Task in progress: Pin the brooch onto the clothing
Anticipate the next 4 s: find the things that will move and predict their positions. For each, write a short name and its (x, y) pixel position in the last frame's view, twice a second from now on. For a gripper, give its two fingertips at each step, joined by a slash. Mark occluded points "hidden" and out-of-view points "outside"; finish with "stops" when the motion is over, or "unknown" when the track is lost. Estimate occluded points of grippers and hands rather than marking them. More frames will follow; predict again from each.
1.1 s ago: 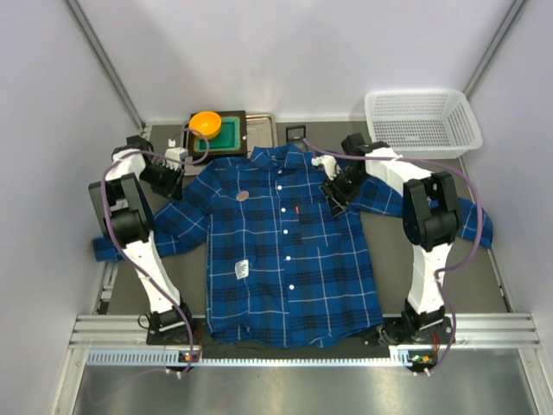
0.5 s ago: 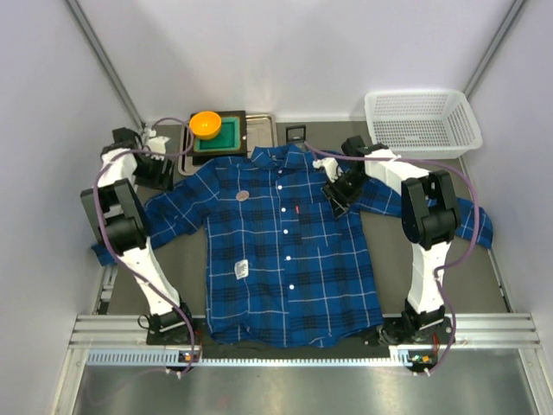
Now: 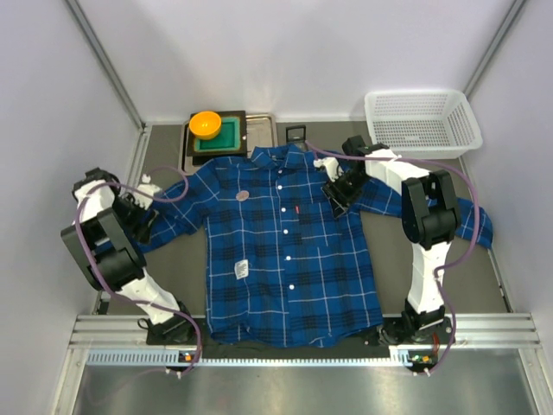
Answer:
robot's left gripper: (134, 235)/(148, 243) (133, 246)/(142, 255) (136, 262)/(136, 262) (129, 277)/(129, 277) (137, 229)/(152, 234) (172, 196)/(186, 201) (173, 185)/(189, 190) (154, 138)/(182, 145) (174, 185)/(200, 187)
robot's right gripper: (335, 217)/(342, 210) (335, 217)/(342, 210) (335, 216)/(342, 209) (338, 219)/(345, 211) (348, 198)/(357, 189) (382, 192)/(391, 186) (391, 191)/(401, 184) (386, 152)/(411, 137) (368, 191)/(392, 178)

